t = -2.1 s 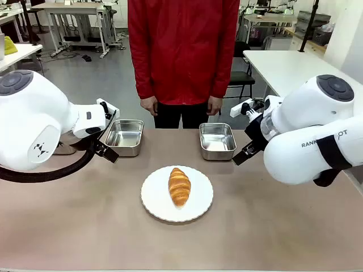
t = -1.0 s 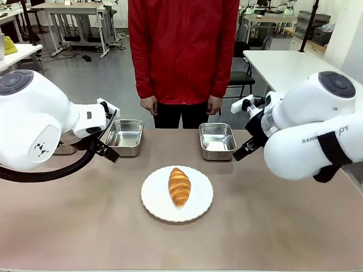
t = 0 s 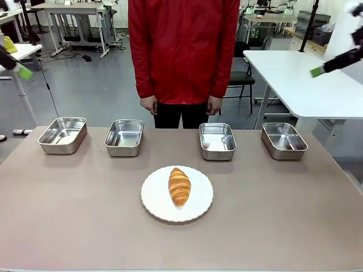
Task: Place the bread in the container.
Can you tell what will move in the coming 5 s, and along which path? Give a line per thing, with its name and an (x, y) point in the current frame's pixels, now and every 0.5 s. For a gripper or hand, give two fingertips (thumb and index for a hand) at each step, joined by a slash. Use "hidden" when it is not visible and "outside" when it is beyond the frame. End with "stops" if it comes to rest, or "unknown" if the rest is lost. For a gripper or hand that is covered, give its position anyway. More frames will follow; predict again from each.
robot's left gripper: (29, 78)/(24, 69) outside outside outside outside outside stops
robot's right gripper: (326, 69)/(310, 74) (362, 74)/(351, 79) outside outside outside/(362, 67) stops

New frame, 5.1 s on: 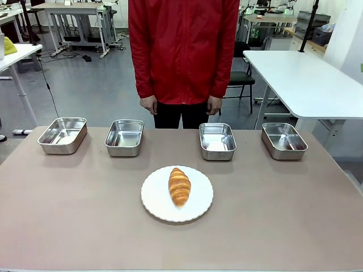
hand on the left: (156, 111)/(155, 114) (151, 112)/(149, 118) (107, 107)/(100, 117) (88, 99)/(76, 109) (90, 98)/(78, 107) (86, 98)/(74, 108) (84, 98)/(72, 109) stops
hand on the right: (208, 111)/(208, 114) (209, 111)/(208, 114) (210, 111)/(209, 114) (214, 111)/(213, 114) (222, 110)/(222, 113) (216, 111)/(216, 114) (211, 111)/(210, 115) (208, 112)/(207, 115) stops
robot's left gripper: outside outside outside outside outside outside outside (78, 83)/(62, 79) (152, 149)/(129, 144) (154, 148)/(129, 144) (190, 165)/(161, 167)

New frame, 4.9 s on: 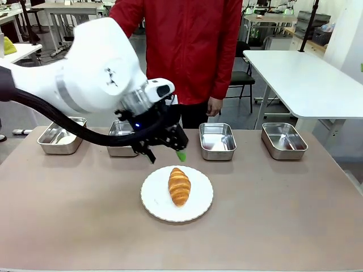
croissant: (179, 187) (179, 187) (179, 187) (179, 187) (179, 187) (180, 187) (180, 188) (171, 158) (118, 137) (88, 123) (76, 121)
robot's left gripper: (184, 161)/(156, 163) (199, 179)/(169, 179) (197, 187)/(168, 187) (194, 188)/(166, 188) (192, 190)/(170, 190) (190, 191)/(171, 191) (187, 191)/(175, 191) (177, 158)/(164, 159) (119, 117)/(108, 118) (95, 125)/(85, 126) (86, 121)/(76, 121)

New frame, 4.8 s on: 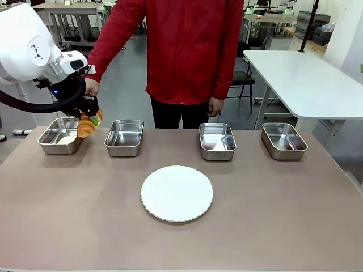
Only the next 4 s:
croissant: (89, 122) (57, 120) (60, 123) (64, 125) (66, 136) stops
hand on the left: (85, 99)/(74, 111) (83, 99)/(73, 111) (83, 99)/(72, 112) (82, 99)/(72, 111) (82, 99)/(72, 110) (82, 99)/(72, 110) (101, 108)/(100, 116) (149, 108)/(146, 111) (155, 112)/(153, 115)
robot's left gripper: (95, 123)/(85, 123) (65, 122)/(55, 122) (68, 127)/(59, 126) (72, 125)/(56, 123) (73, 122)/(54, 121) (73, 121)/(53, 119) (73, 122)/(54, 120) (57, 105)/(35, 105) (30, 106)/(5, 107)

